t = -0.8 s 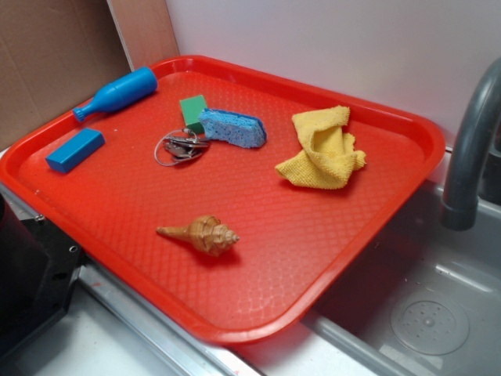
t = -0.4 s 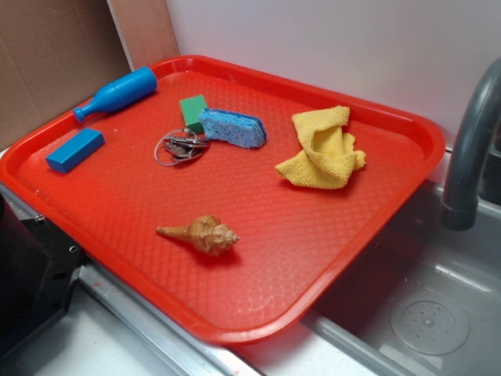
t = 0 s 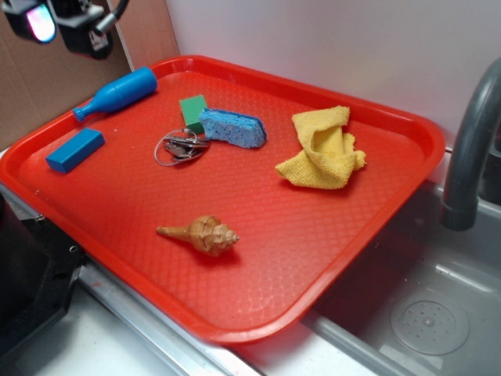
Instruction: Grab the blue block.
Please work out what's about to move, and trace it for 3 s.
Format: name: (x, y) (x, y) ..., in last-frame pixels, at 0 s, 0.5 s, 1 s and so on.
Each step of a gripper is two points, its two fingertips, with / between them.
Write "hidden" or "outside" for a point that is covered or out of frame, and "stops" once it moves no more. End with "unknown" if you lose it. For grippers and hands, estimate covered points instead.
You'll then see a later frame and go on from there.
blue rectangular block: (75, 150) (75, 150) (78, 151) (83, 147) (74, 112) (61, 70) (53, 45)
black robot gripper: (45, 41)/(92, 56) (39, 98)/(83, 109) (56, 139)/(90, 152) (70, 150)/(95, 163) (60, 116)/(85, 130) (45, 76)/(73, 91) (36, 52)/(65, 68)

